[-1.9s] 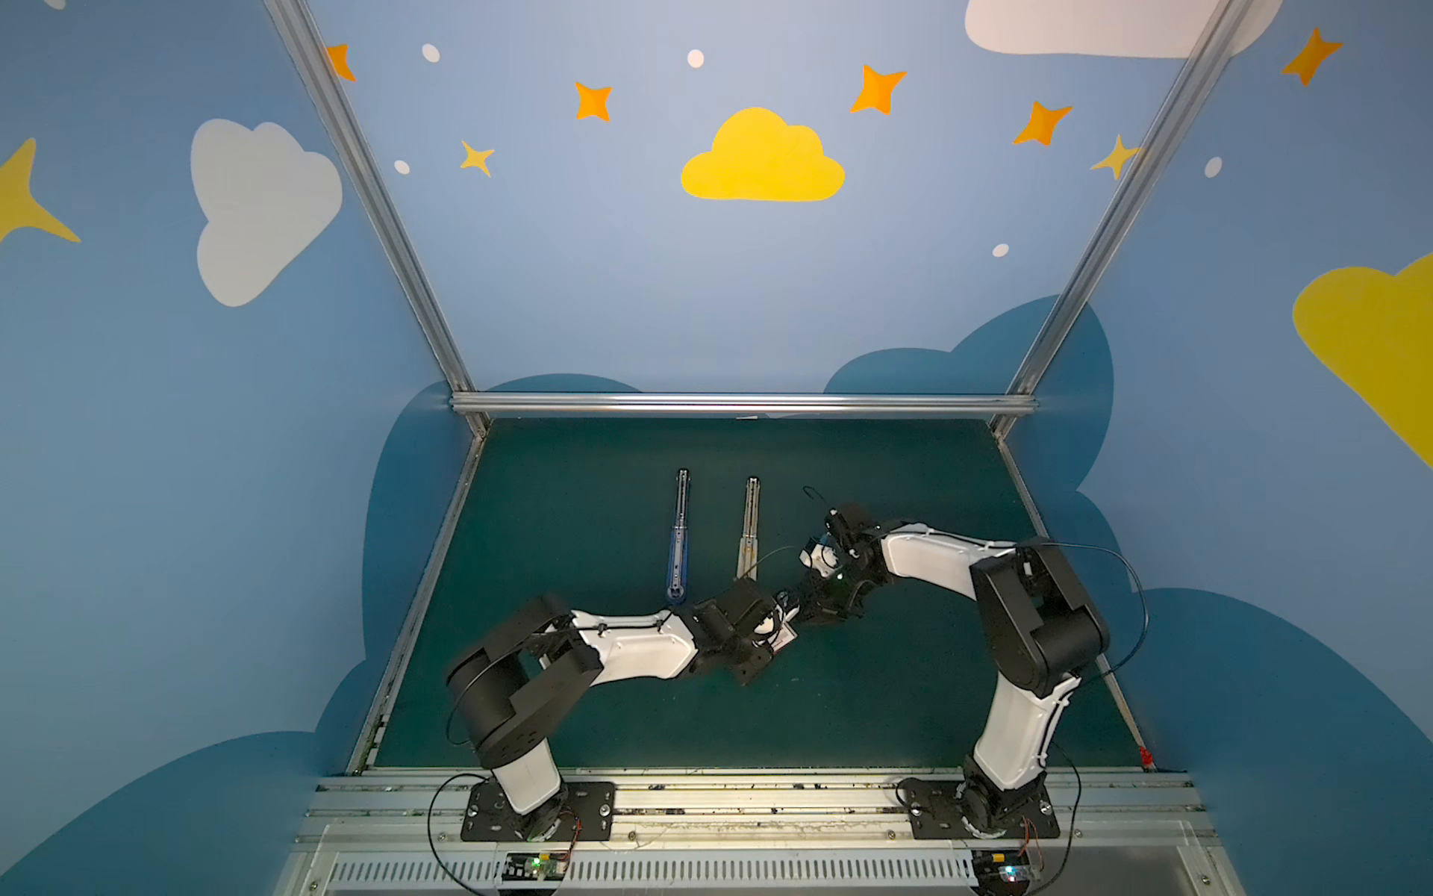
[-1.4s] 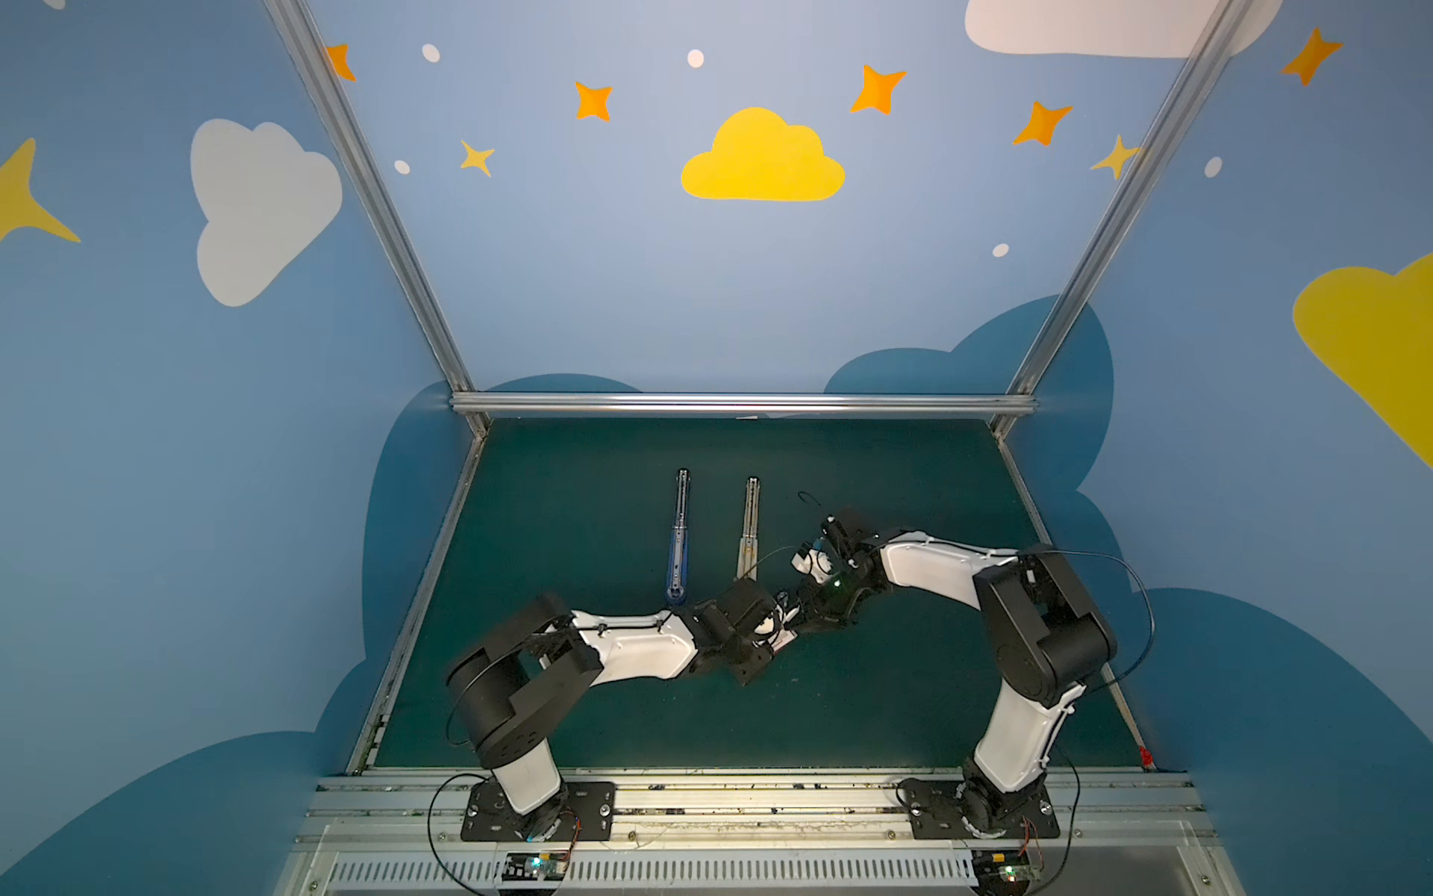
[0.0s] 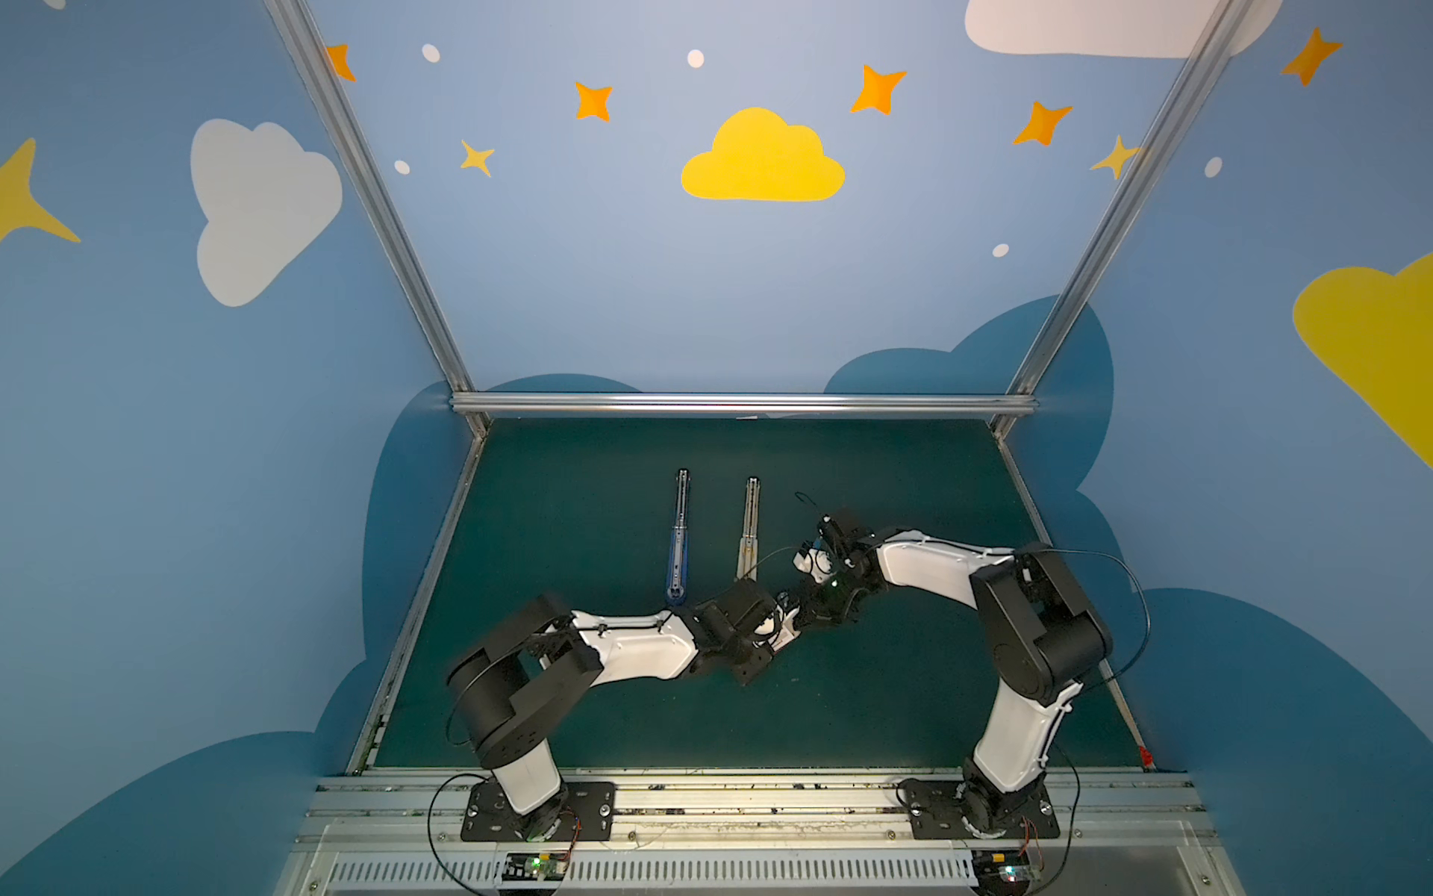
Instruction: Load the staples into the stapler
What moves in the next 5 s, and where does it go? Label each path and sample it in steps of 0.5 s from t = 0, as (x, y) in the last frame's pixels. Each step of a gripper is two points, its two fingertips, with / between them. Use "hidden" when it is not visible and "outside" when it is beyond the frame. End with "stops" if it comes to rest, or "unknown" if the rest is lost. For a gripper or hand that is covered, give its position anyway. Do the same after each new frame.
left gripper: (761, 632)/(775, 654) (761, 632)/(775, 654) (761, 632)/(775, 654) (761, 632)/(775, 654) (761, 632)/(775, 654) (761, 632)/(775, 654) (761, 631)/(775, 653) (761, 629)/(775, 652) (753, 624)/(766, 647) (734, 611)/(743, 635) (715, 597)/(721, 623)
right gripper: (790, 620)/(797, 627) (802, 614)/(806, 620) (793, 616)/(797, 623) (788, 623)/(793, 629) (788, 623)/(793, 629) (790, 621)/(795, 628) (803, 612)/(808, 618) (813, 604)/(817, 611) stops

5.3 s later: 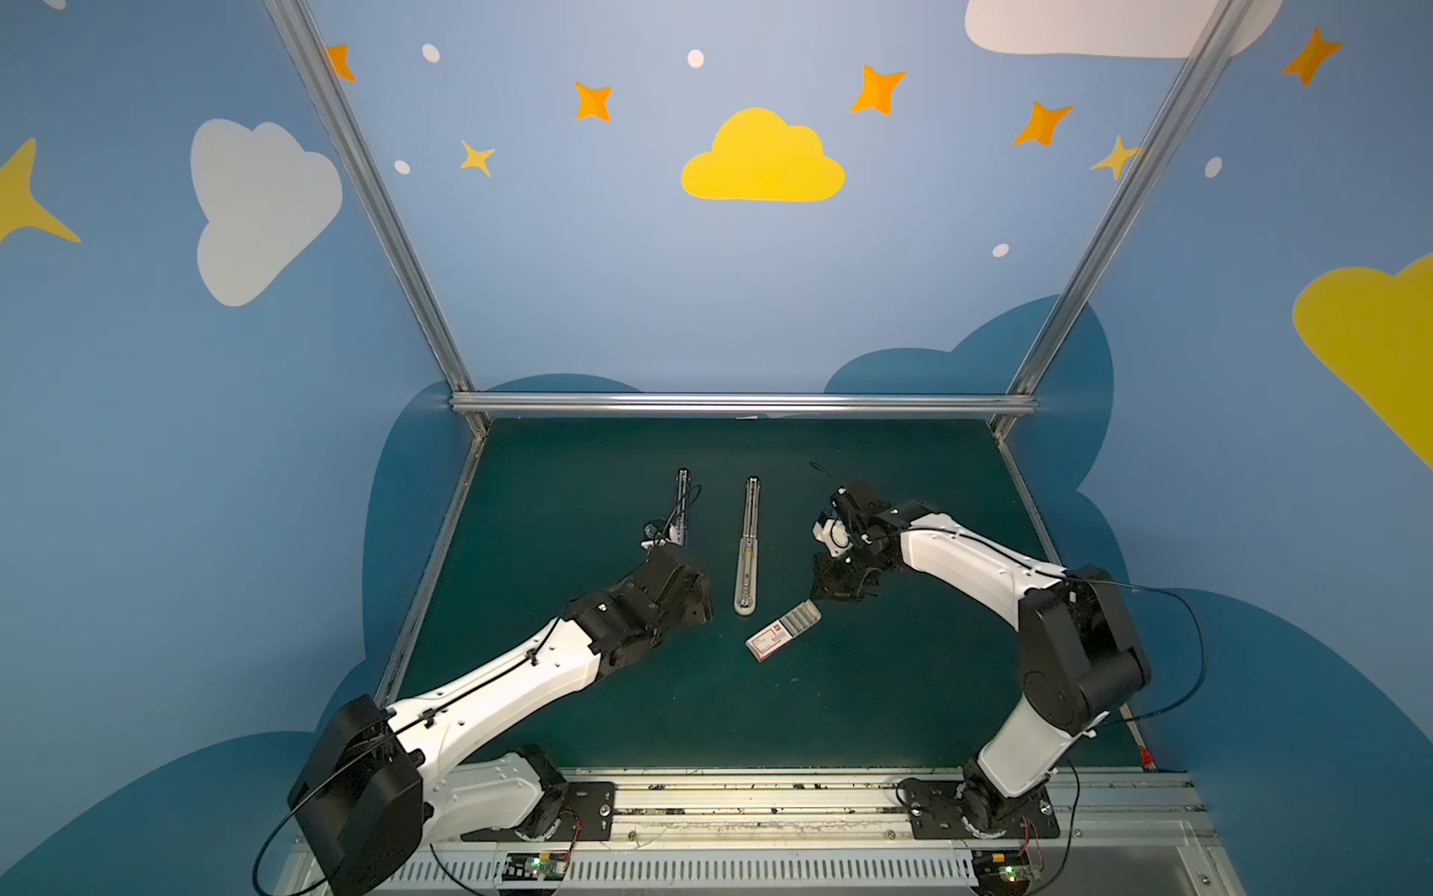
silver staple strip: (806, 616) (806, 616) (806, 616) (806, 616) (806, 616) (806, 614) (806, 609) (786, 572) (764, 552) (755, 552) (751, 556)
left gripper: (703, 589)/(708, 616) (707, 590)/(712, 617) (711, 591)/(716, 618) (714, 593)/(718, 619) (716, 596)/(719, 620) (715, 594)/(717, 620) (716, 596)/(719, 620) (724, 564)/(713, 594) (736, 549)/(719, 573) stops
right gripper: (813, 591)/(820, 598) (808, 605)/(817, 609) (803, 612)/(814, 612) (802, 614)/(813, 614) (802, 616)/(813, 616) (802, 613)/(811, 613) (804, 607)/(811, 607) (785, 568)/(788, 575) (765, 547)/(768, 558) (757, 548)/(759, 558) (751, 553)/(753, 562)

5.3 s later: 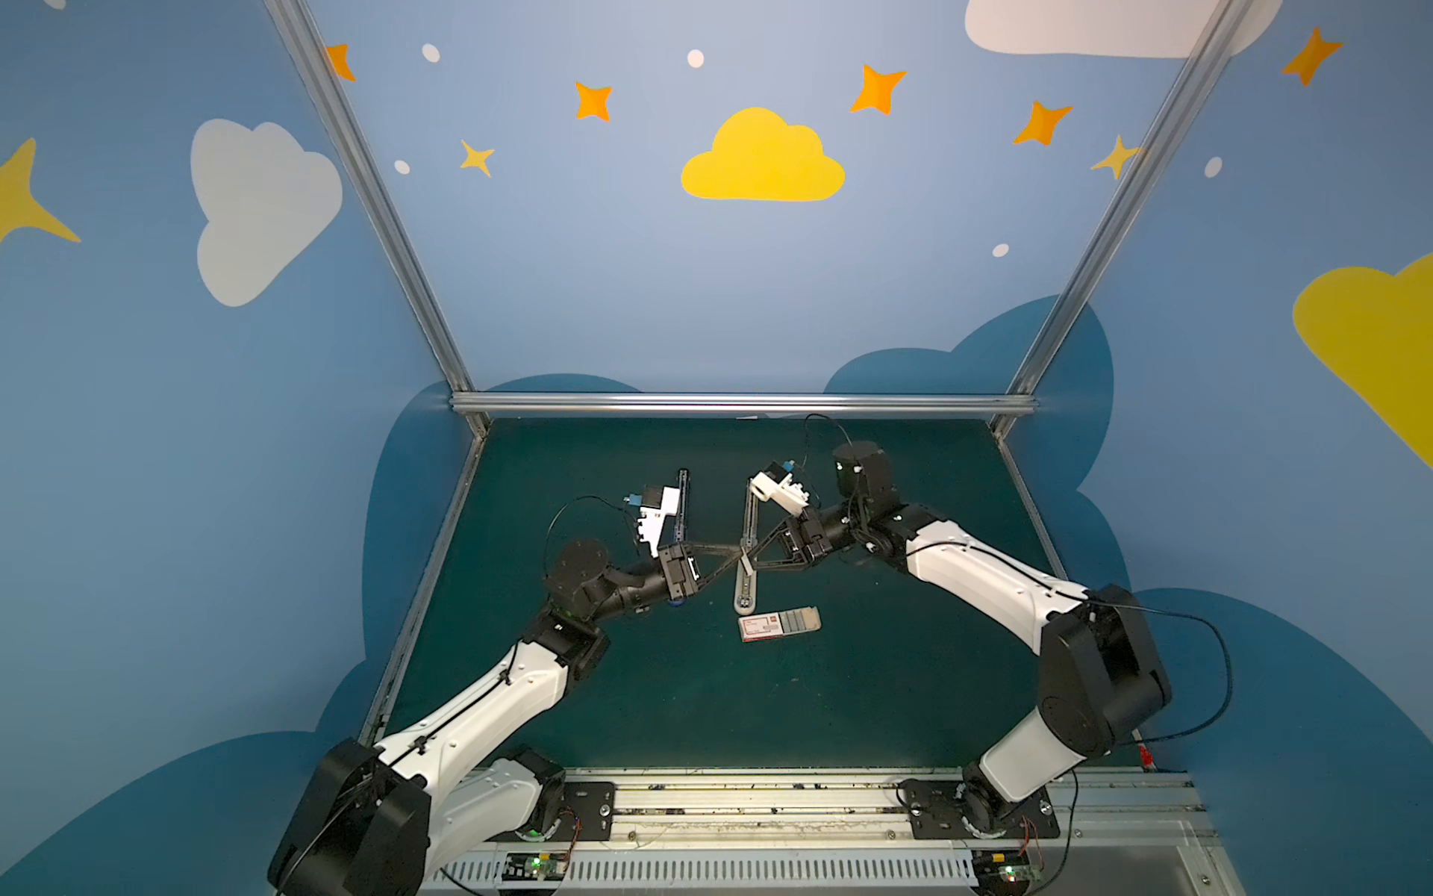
left gripper: (743, 549)/(728, 569) (745, 549)/(729, 569) (747, 552)/(735, 567) (749, 555)/(743, 562) (748, 554)/(744, 558) (730, 547)/(728, 553) (700, 547)/(696, 552) (694, 530)/(689, 531) (689, 519)/(685, 519) stops

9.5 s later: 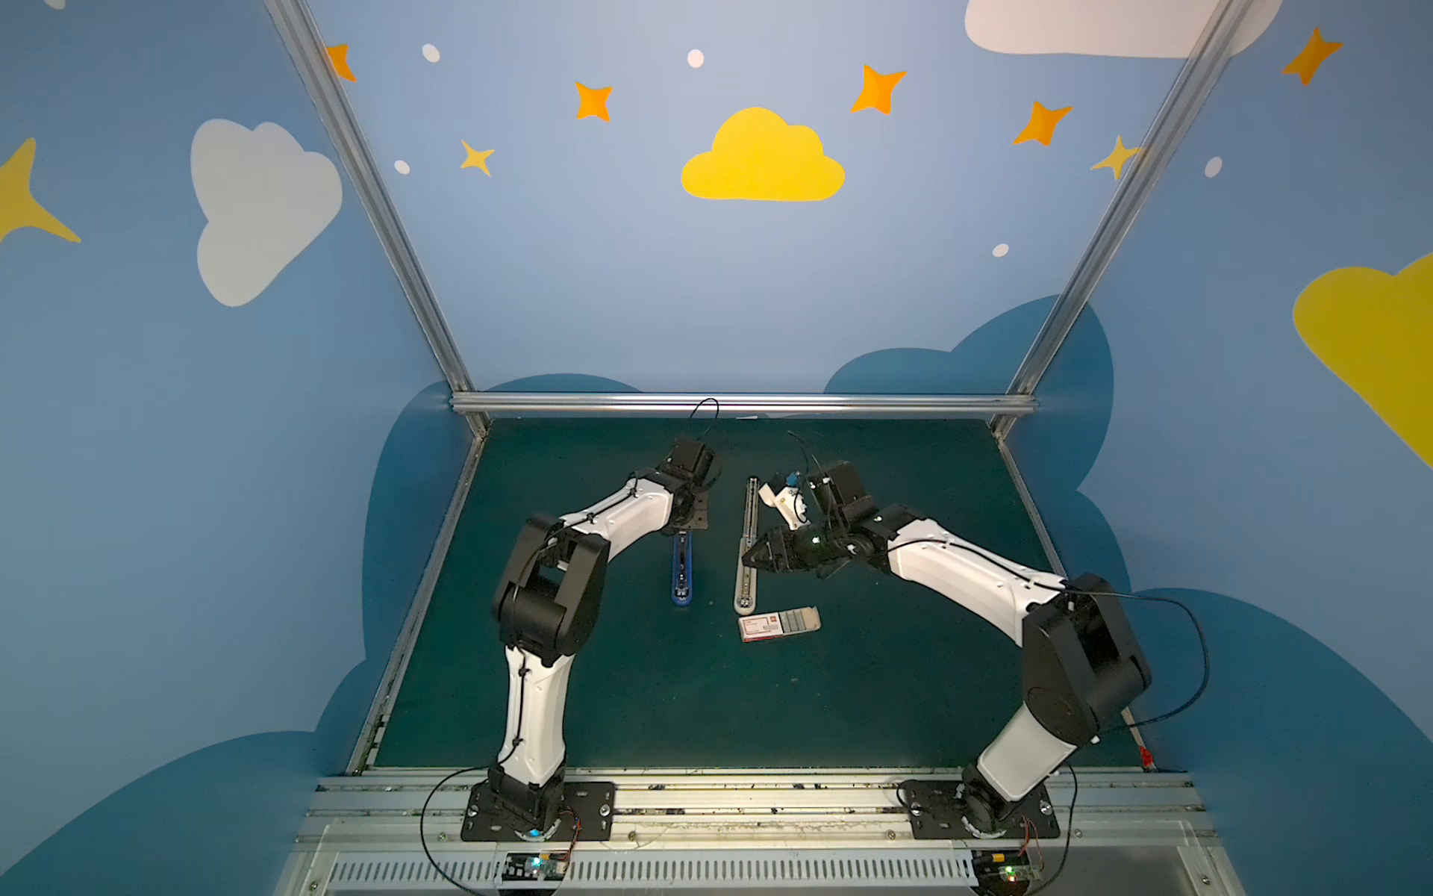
left gripper: (692, 522)/(681, 522) (693, 532)/(682, 532) (694, 541)/(683, 541) (693, 538)/(683, 538) (677, 522)/(671, 525) (671, 506)/(666, 510) (677, 514)/(673, 519) (683, 521)/(678, 526) (683, 526)/(678, 531) (683, 537)/(678, 541) (683, 553)/(678, 558)
right gripper: (741, 558)/(750, 569) (742, 559)/(750, 570) (743, 560)/(750, 571) (745, 559)/(753, 570) (736, 566)/(745, 577) (720, 574)/(729, 585) (717, 576)/(726, 587) (721, 576)/(730, 587) stops

